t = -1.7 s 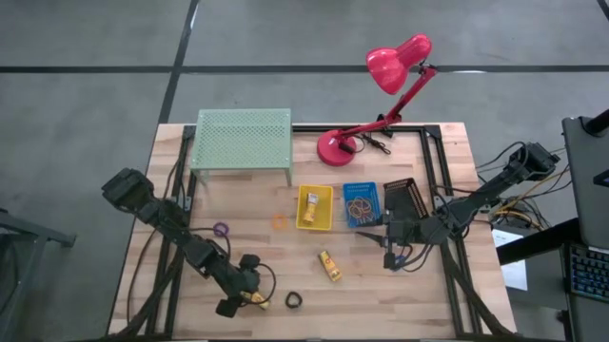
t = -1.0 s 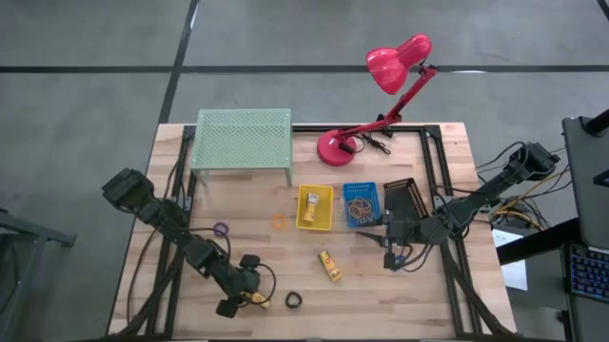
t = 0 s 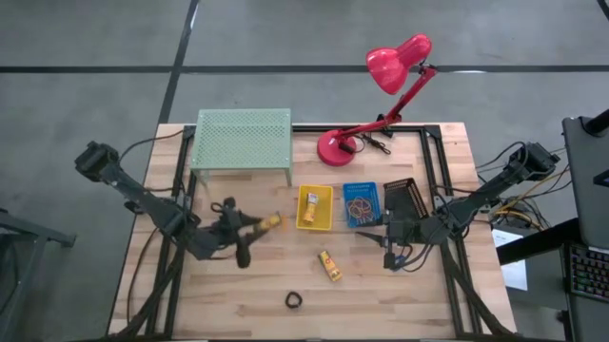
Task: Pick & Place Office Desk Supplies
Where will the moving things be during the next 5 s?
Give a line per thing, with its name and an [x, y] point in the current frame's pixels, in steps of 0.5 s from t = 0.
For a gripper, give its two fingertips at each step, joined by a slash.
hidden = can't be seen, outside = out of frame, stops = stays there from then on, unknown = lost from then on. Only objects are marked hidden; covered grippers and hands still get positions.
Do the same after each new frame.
yellow glue tube: [266, 224] [281, 209] [301, 202] [315, 204] [320, 205] [321, 207] [321, 207] [321, 208] [322, 208] hidden hidden
robot's left gripper: [266, 220]/[269, 230] [276, 202]/[281, 209] [298, 202]/[304, 208] [307, 202]/[314, 204] [316, 203]/[324, 204] [313, 206]/[321, 206] [314, 206]/[321, 207] [314, 207]/[322, 209] [315, 207]/[322, 208] stops

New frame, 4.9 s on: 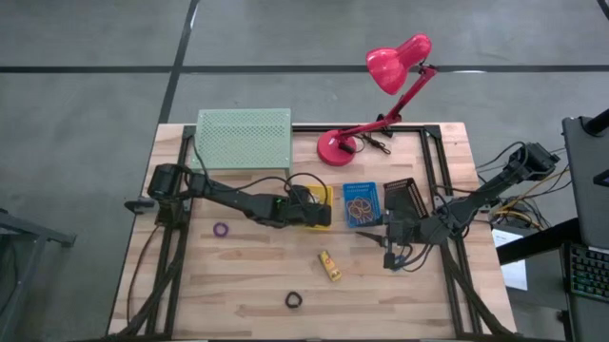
yellow glue tube: [330, 266] [330, 266] [330, 266] [330, 266] [330, 266] [330, 266] [330, 266] [331, 267] [333, 265] [337, 261] [338, 245]
robot's left gripper: [313, 207]/[326, 209] [321, 215]/[324, 230] [326, 251]/[318, 267] [331, 269]/[319, 281] [335, 265]/[324, 277] [333, 259]/[323, 270] [331, 257]/[321, 268] [331, 256]/[321, 268] [332, 257]/[325, 265] [333, 257]/[327, 265] [338, 243]/[335, 253]

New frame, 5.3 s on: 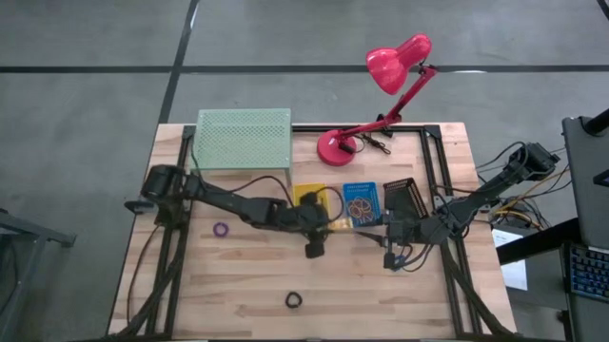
yellow glue tube: [337, 224] [306, 202] [300, 199] [304, 201] [304, 201] [303, 201] [303, 201] hidden hidden hidden [301, 202]
robot's left gripper: [332, 222]/[333, 232] [302, 204]/[310, 208] [299, 202]/[307, 203] [304, 204]/[312, 206] [303, 203]/[315, 207] [308, 202]/[321, 207] [313, 212]/[323, 220] [314, 208]/[324, 217] [313, 198]/[324, 206] [319, 214]/[326, 227] [309, 224]/[314, 238]

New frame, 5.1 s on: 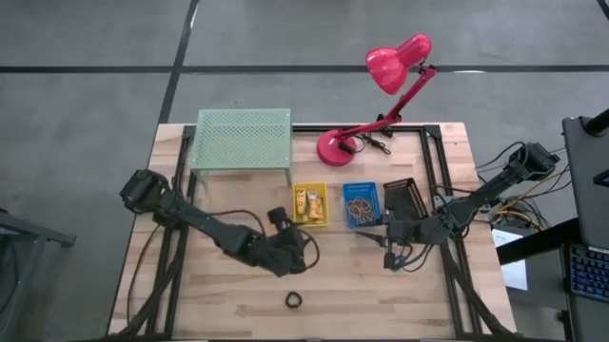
orange rubber band: hidden hidden hidden [280, 221] [280, 221] hidden hidden hidden hidden hidden [323, 219]
robot's left gripper: [307, 223]/[312, 237] [284, 215]/[292, 226] [272, 215]/[280, 225] [278, 221]/[282, 232] [281, 227]/[283, 239] [280, 220]/[283, 231] [281, 223]/[283, 228] [283, 225]/[283, 226] [286, 219]/[287, 220] [295, 214]/[295, 215] [320, 219]/[320, 220]

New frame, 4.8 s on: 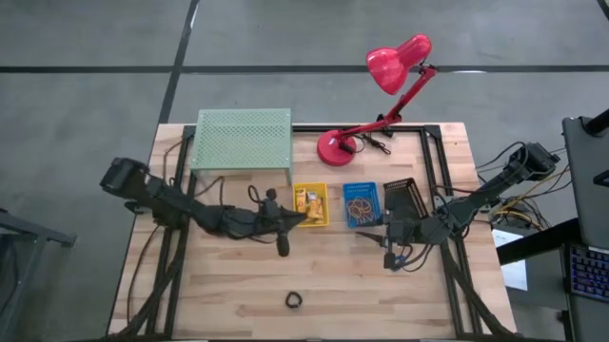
orange rubber band: [309, 215] [344, 226] [354, 249] [350, 253] [347, 257] hidden hidden hidden hidden hidden hidden
robot's left gripper: [307, 216]/[307, 217] [341, 230]/[341, 231] [352, 252]/[353, 253] [348, 258]/[348, 259] [348, 256]/[348, 264] [344, 257]/[344, 266] [344, 259]/[344, 267] [343, 259]/[342, 268] [348, 260]/[347, 269] [341, 259]/[340, 268] [339, 260]/[338, 269]

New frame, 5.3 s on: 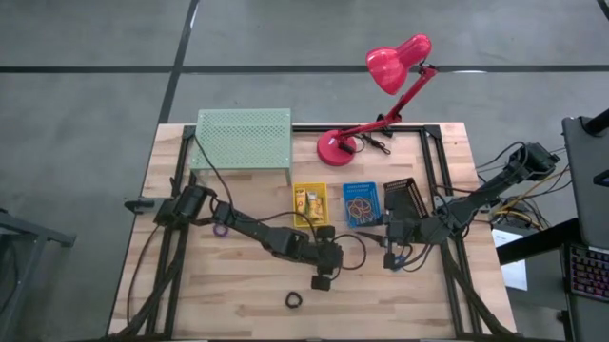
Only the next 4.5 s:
robot's left gripper: [341, 256]/[340, 265] [342, 238]/[344, 247] [346, 262]/[345, 271] [325, 253]/[325, 262] [326, 251]/[326, 259] [328, 255]/[328, 264] [329, 252]/[328, 266] [333, 252]/[331, 270] [348, 259]/[345, 277] [335, 255]/[334, 272]

